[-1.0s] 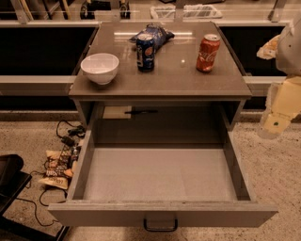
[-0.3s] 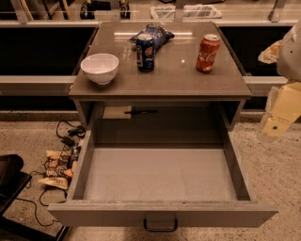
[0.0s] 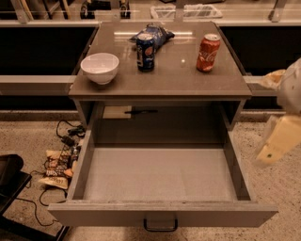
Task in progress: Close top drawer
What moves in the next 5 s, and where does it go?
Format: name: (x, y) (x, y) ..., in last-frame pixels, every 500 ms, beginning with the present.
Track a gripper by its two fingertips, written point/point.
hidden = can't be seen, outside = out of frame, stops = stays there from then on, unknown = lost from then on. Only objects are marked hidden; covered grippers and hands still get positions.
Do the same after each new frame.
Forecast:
grey top drawer with black handle: (160, 172) (160, 172) (160, 172) (160, 172) (160, 172) (160, 170) (160, 161) (159, 149) (159, 137) (159, 129) (159, 124)
robot gripper with yellow fingers: (259, 82)/(258, 162) (252, 137)/(249, 180) (244, 188)/(243, 194) (239, 200)/(238, 206) (234, 212)/(234, 217) (229, 217)/(228, 223) (221, 210)/(221, 218) (212, 193)/(212, 199) (204, 177)/(203, 181) (199, 163)/(199, 167) (198, 154)/(197, 158)

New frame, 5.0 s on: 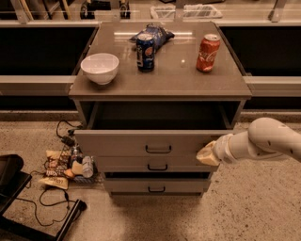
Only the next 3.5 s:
grey top drawer with black handle: (159, 124) (158, 120) (158, 119) (158, 116) stops
robot gripper with yellow fingers: (198, 154)/(197, 158) (198, 148)/(197, 151) (197, 141)/(196, 145) (195, 136)/(195, 140) (194, 134)/(194, 138) (196, 145)/(195, 149) (213, 155)/(213, 160) (227, 159)/(228, 165)

